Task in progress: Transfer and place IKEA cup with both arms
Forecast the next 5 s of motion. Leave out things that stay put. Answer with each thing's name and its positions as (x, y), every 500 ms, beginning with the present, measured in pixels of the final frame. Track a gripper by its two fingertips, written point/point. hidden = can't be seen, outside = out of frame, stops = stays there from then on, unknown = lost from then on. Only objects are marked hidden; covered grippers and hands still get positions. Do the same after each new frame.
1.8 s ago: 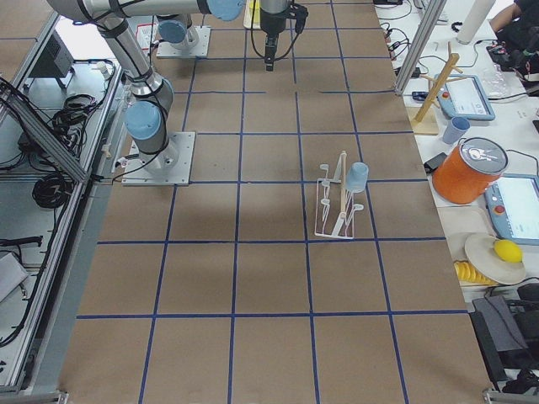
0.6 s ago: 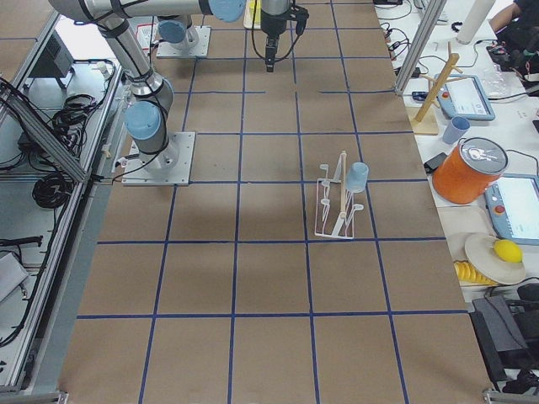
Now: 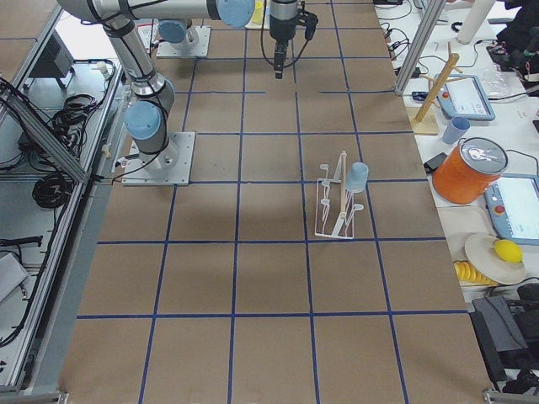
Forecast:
robot's right gripper: (281, 60)/(278, 77) (310, 71)/(306, 89) (340, 89)/(339, 108) (356, 115)/(358, 134) (361, 140)/(365, 160) (359, 153)/(364, 172) (361, 159)/(366, 179) (357, 160)/(362, 180) (353, 160)/(358, 180) stops

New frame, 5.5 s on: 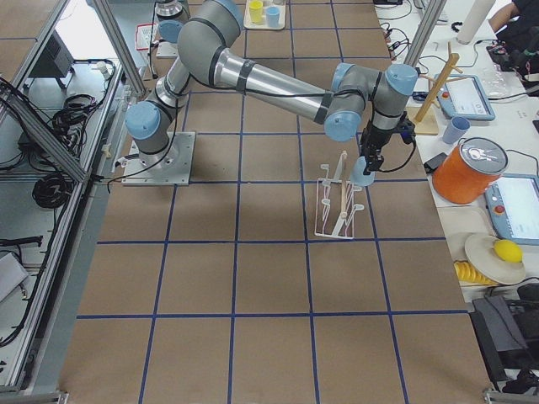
light blue cup: (363, 172) (363, 166) (352, 133) (339, 97) hidden hidden hidden hidden hidden hidden hidden
robot's right gripper: (362, 160)/(366, 173) (361, 152)/(365, 166) (357, 136)/(361, 150) (343, 96)/(344, 112) (333, 39)/(328, 57) outside/(316, 10) outside outside outside stops

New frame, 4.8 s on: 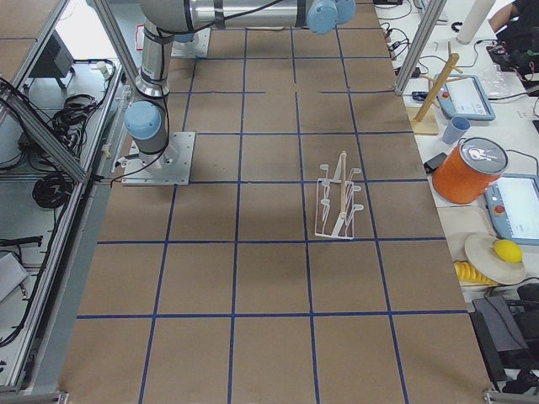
robot's right gripper: outside outside outside outside outside outside outside outside (324, 10)/(304, 27) (300, 42)/(285, 59) (296, 58)/(286, 72)

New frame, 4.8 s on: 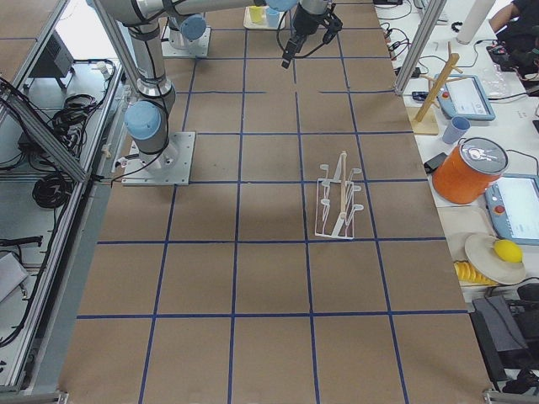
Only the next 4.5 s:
robot's right gripper: (296, 52)/(285, 67) (289, 65)/(281, 79) (280, 63)/(275, 79) (276, 58)/(271, 76) stops

